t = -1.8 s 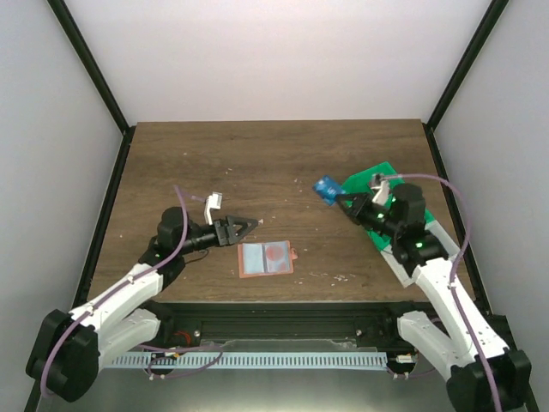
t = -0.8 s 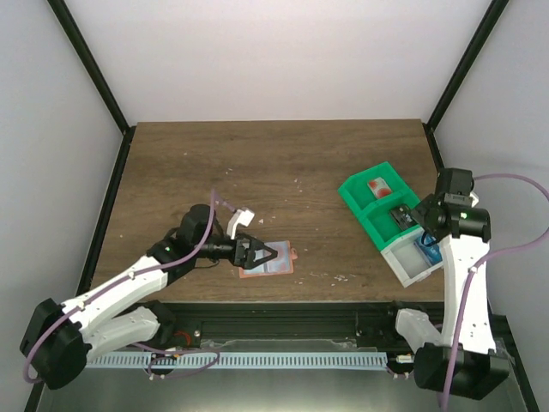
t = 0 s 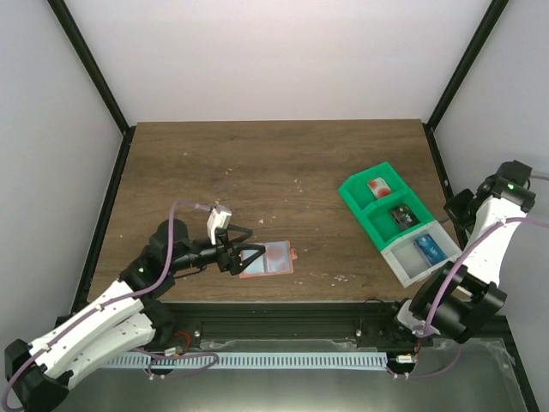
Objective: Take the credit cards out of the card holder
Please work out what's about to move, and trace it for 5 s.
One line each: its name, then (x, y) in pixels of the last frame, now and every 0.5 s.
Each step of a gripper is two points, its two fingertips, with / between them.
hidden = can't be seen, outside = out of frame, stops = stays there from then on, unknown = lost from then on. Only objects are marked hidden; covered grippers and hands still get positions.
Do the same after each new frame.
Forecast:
robot's right gripper: (453, 210)/(453, 210) (451, 214)/(451, 214) (441, 224)/(441, 224) (434, 226)/(434, 226) (435, 228)/(436, 231) (445, 229)/(447, 231) (434, 210)/(434, 210) (426, 219)/(426, 219) (428, 228)/(428, 228) (441, 226)/(441, 226) (427, 217)/(427, 217)

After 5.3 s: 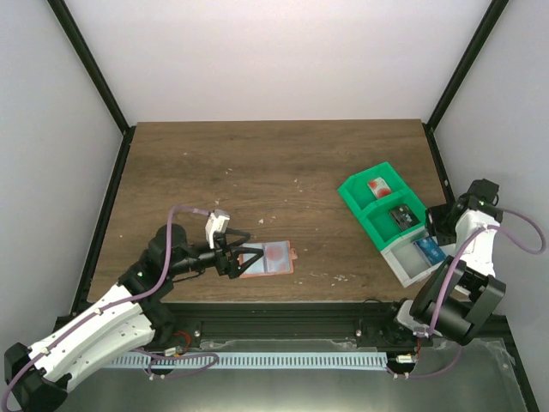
robot's right gripper: (426, 219)/(426, 219) (430, 232)/(430, 232) (433, 237)/(433, 237) (435, 239)/(435, 239) (432, 230)/(432, 230) (408, 242)/(408, 242) (414, 242)/(414, 242) (423, 239)/(423, 239) (411, 246)/(411, 246) (418, 244)/(418, 244) (422, 235)/(422, 235)

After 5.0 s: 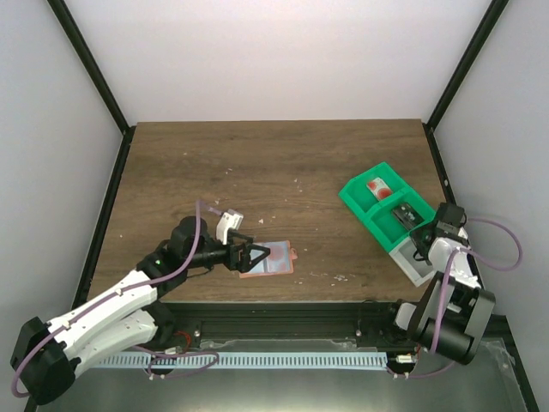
robot's left gripper: (253, 239)/(270, 250) (249, 242)/(269, 250) (241, 237)/(261, 241) (250, 237)/(264, 236) (254, 253)/(265, 250) (251, 253)/(263, 251) (250, 254)/(262, 252) (251, 255)/(260, 253) (250, 253)/(259, 251) (247, 255)/(256, 253) (247, 257)/(255, 256)
robot's right gripper: (422, 236)/(422, 236) (405, 212)/(406, 213) (353, 200)/(357, 203) (295, 218)/(302, 220) (268, 248)/(274, 250) (271, 249)/(279, 251) (268, 251)/(275, 252) (263, 252)/(269, 254) (267, 252)/(274, 254) (269, 250)/(276, 253) (262, 250)/(269, 253)

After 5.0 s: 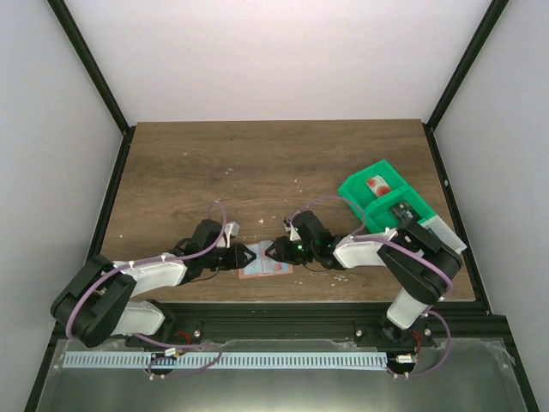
red and white credit card: (276, 257) (276, 257) (275, 258) (274, 258) (274, 258) (274, 258) (274, 259) (272, 259) (268, 259) (263, 258) (262, 260)
robot's left gripper: (247, 257)/(256, 256) (248, 257)/(255, 256) (243, 248)/(250, 246) (238, 255)/(244, 252) (239, 256)/(244, 254) (245, 244)/(251, 242) (260, 254)/(265, 252) (261, 258)/(266, 256) (265, 256)/(265, 256) (256, 256)/(256, 256) (254, 257)/(254, 257)
robot's right gripper: (262, 250)/(269, 253) (257, 252)/(264, 254) (254, 251)/(261, 253) (243, 242)/(249, 244) (249, 227)/(257, 228) (263, 241)/(269, 241) (271, 250)/(278, 251) stops

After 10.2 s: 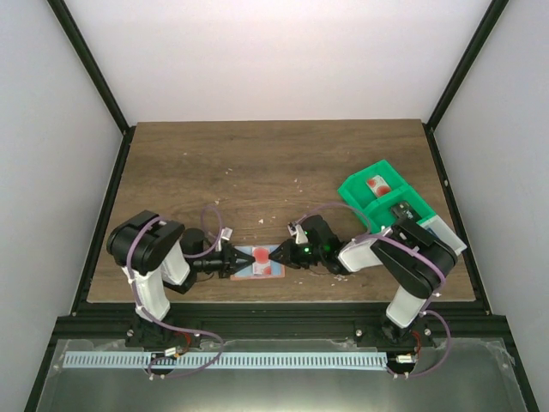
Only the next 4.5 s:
red and white credit card: (262, 261) (262, 261) (262, 262) (257, 260) (248, 246) (247, 237) (260, 245) (265, 261) (267, 264) (269, 267)
robot's left gripper: (254, 258)/(254, 258) (254, 259)/(254, 259) (254, 260)/(254, 260) (251, 258)/(251, 258) (242, 249)/(242, 249) (240, 237)/(240, 237) (253, 243)/(253, 243) (258, 258)/(258, 258) (260, 262)/(260, 262) (261, 263)/(261, 263)
robot's right gripper: (267, 255)/(270, 256) (267, 255)/(269, 256) (269, 255)/(269, 255) (272, 254)/(272, 254) (272, 250)/(273, 250) (268, 237)/(274, 239) (272, 222)/(279, 217) (272, 243)/(276, 239) (268, 247)/(270, 245) (267, 248)/(269, 245)

